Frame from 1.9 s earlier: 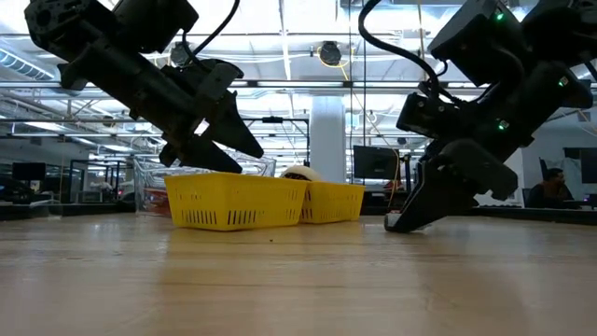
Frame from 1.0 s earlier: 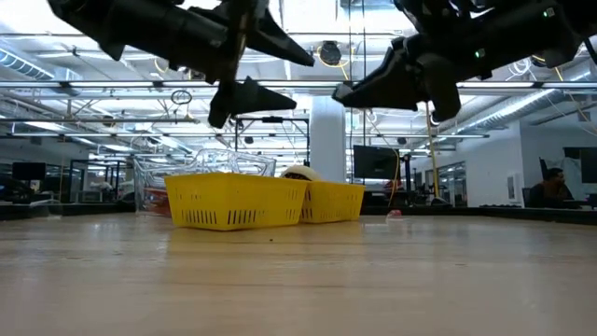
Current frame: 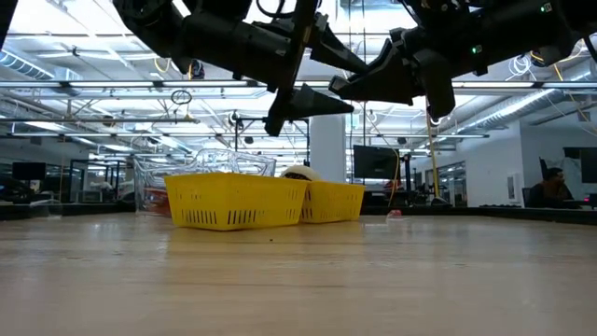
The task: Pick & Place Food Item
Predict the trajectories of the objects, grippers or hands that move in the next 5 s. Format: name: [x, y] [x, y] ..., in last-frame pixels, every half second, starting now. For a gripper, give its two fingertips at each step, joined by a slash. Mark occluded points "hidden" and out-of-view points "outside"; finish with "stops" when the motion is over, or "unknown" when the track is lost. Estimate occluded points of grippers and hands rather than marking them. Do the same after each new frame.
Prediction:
small white food item: [347, 86] [345, 85] [293, 122] [242, 160] [240, 166] hidden hidden hidden hidden hidden hidden
robot's left gripper: [353, 109]/[370, 73] [353, 94]/[357, 86] [306, 102]/[310, 97] [254, 158]/[258, 156] [249, 169]/[257, 162] [229, 121]/[234, 107] [167, 103]/[151, 83] [158, 102]/[141, 83] [155, 119]/[139, 103] stops
robot's right gripper: [345, 93]/[345, 90] [346, 87]/[348, 85] [386, 52]/[386, 55] [404, 65]/[405, 70] [402, 63]/[403, 68] [406, 59]/[407, 65] [439, 46]/[435, 55] [472, 64]/[466, 72] [482, 82]/[472, 90] [483, 88]/[473, 96] [483, 90]/[473, 98]

